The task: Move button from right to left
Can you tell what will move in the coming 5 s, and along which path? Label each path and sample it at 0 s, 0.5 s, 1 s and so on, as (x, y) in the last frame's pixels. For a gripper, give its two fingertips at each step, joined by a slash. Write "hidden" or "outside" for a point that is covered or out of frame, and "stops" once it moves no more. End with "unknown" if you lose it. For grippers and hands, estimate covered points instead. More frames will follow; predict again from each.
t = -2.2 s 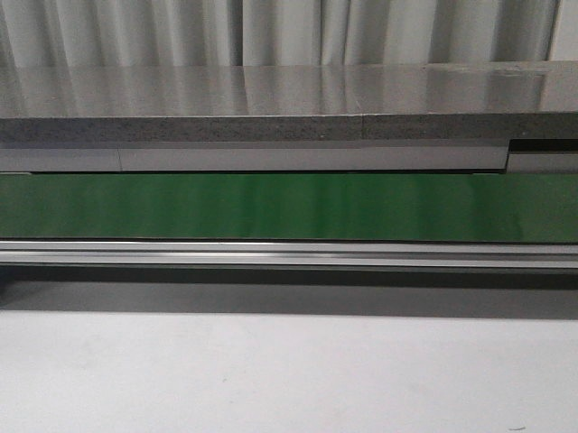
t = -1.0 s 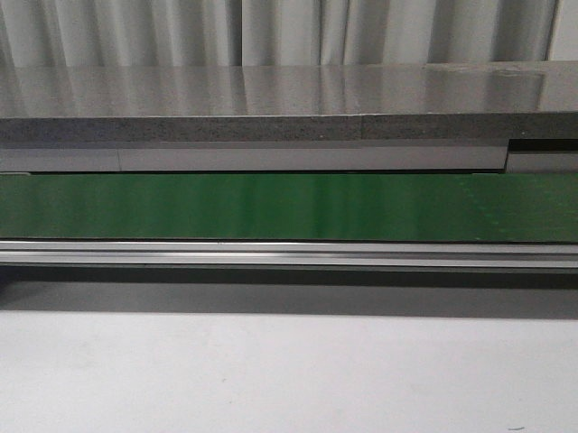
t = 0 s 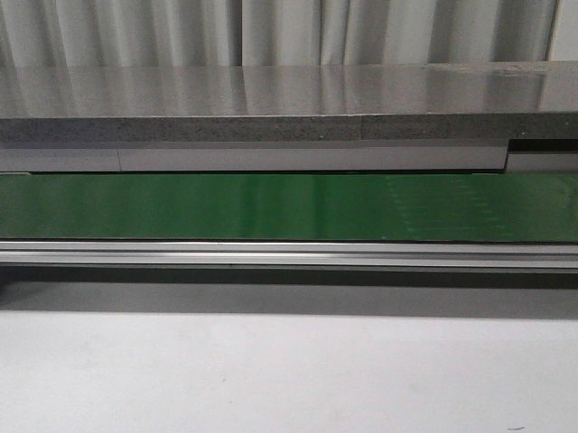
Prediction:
black push button with yellow cap: hidden hidden hidden hidden (576, 198) (553, 198) (519, 198) (476, 198) (433, 198) (393, 197) (352, 197)

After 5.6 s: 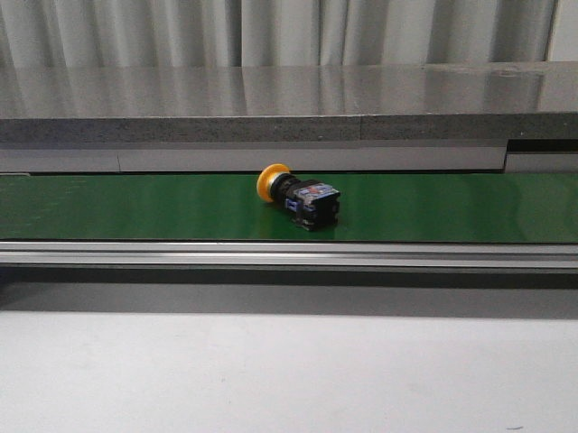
black push button with yellow cap: (299, 197) (259, 196) (219, 196) (182, 196) (144, 196) (104, 196) (65, 195) (40, 192) (20, 190) hidden hidden
black gripper: outside outside outside outside (18, 54)/(0, 68) (66, 102)/(0, 115) (84, 152)/(0, 162) (68, 174)/(0, 181) (56, 191)/(0, 197) outside outside

